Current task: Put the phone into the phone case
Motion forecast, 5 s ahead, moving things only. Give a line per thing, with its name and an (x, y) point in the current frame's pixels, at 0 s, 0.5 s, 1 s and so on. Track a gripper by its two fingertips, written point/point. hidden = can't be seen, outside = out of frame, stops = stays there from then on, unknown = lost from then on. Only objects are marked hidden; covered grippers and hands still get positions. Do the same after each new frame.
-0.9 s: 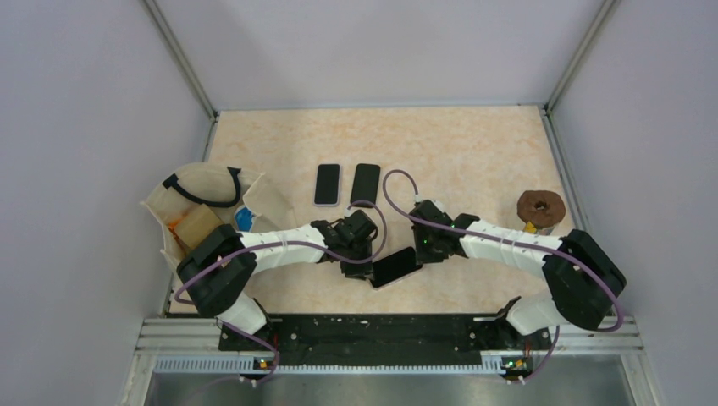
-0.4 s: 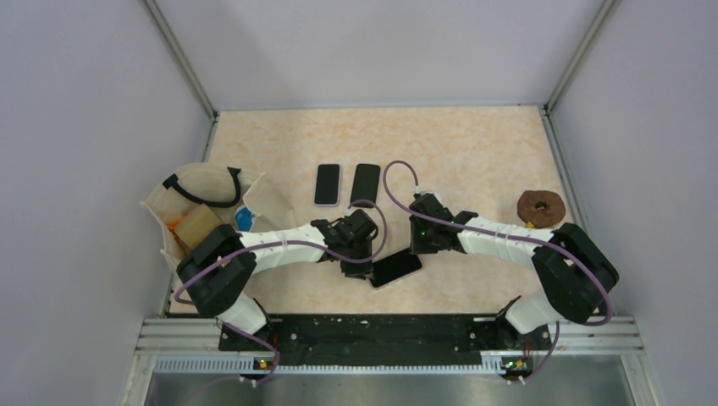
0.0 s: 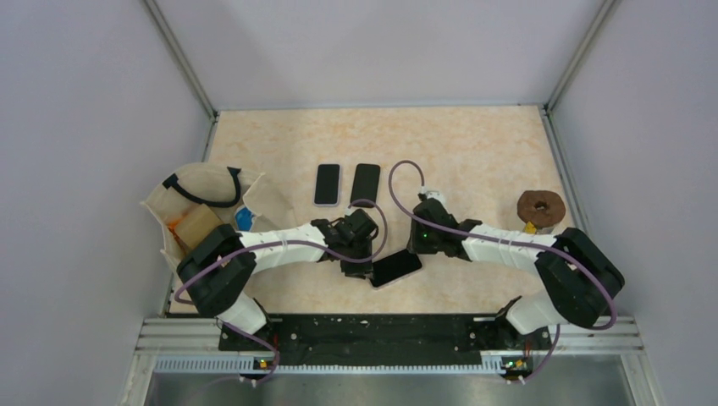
black phone in clear case: (395, 267) (395, 267) (395, 267) (394, 268) (394, 268) (394, 268) (394, 268) (394, 262) (397, 236) (404, 192) (405, 187)
robot's left gripper: (365, 276)/(372, 276) (365, 276)/(372, 275) (364, 276)/(372, 275) (367, 243)/(393, 250) (382, 244)/(404, 265) (388, 252)/(406, 276) (387, 255)/(403, 282) (389, 255)/(402, 276) (395, 212)/(417, 223) (393, 185)/(416, 186) (393, 184)/(416, 184)
robot's right gripper: (409, 247)/(415, 247) (418, 262)/(426, 262) (416, 263)/(422, 263) (413, 237)/(437, 241) (433, 214)/(459, 224) (436, 220)/(464, 230) (436, 222)/(463, 232) (442, 223)/(470, 234) (453, 215)/(481, 228) (451, 220)/(477, 234) (447, 225)/(474, 238)

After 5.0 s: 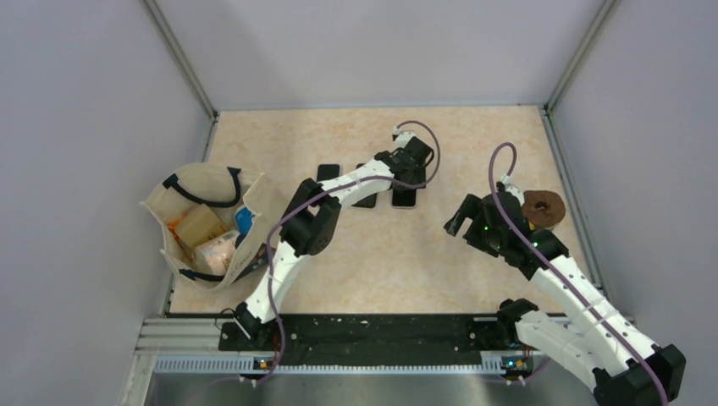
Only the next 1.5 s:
robot's left gripper: (393, 184)/(416, 184) (391, 185)/(420, 185) (351, 192)/(383, 190) (328, 211)/(360, 208)
robot's right gripper: (447, 225)/(474, 238) (445, 224)/(472, 237) (440, 217)/(468, 229) (436, 213)/(465, 224)

